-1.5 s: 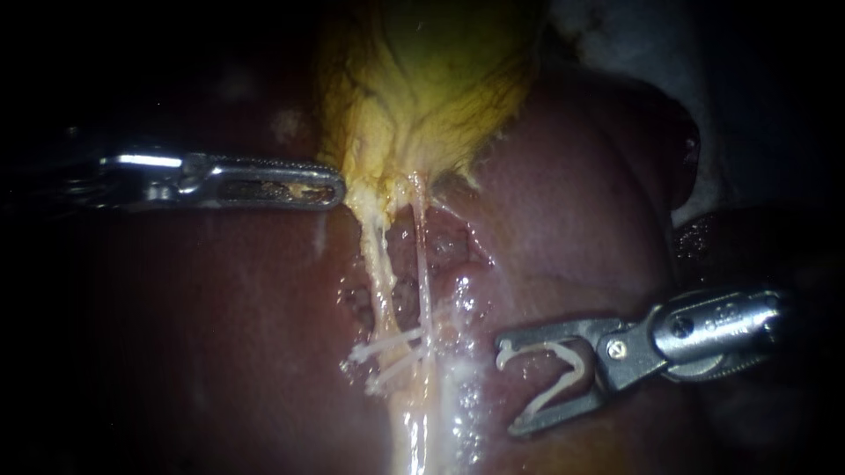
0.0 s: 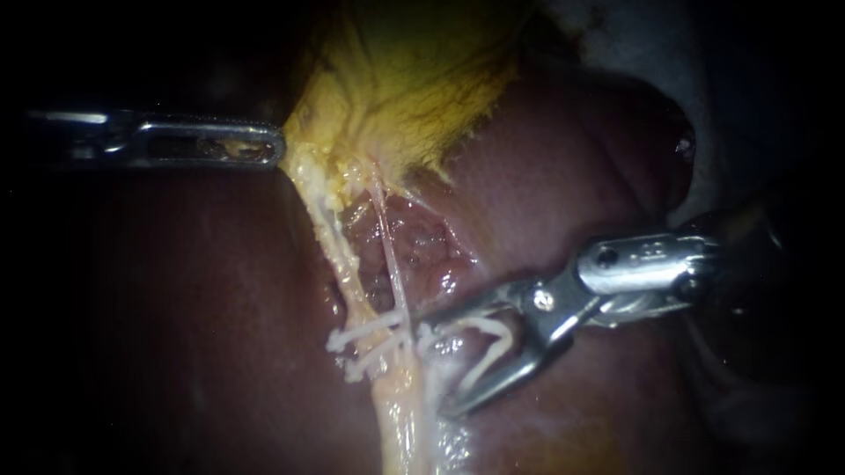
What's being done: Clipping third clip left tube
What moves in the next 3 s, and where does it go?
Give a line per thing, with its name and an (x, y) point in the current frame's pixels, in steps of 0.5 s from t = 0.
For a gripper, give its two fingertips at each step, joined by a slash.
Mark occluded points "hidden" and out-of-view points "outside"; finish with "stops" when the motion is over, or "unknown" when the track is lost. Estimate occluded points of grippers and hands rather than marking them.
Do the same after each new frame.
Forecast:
white surgical clip: (469, 359) (443, 338) (417, 317) (393, 301) (372, 293) (351, 285) (338, 280)
right gripper: (420, 329)/(441, 413) (398, 312)/(416, 388) (376, 295)/(390, 362) (354, 284)/(365, 341) (330, 283)/(340, 325) (307, 282)/(315, 309) (293, 281)/(300, 300)

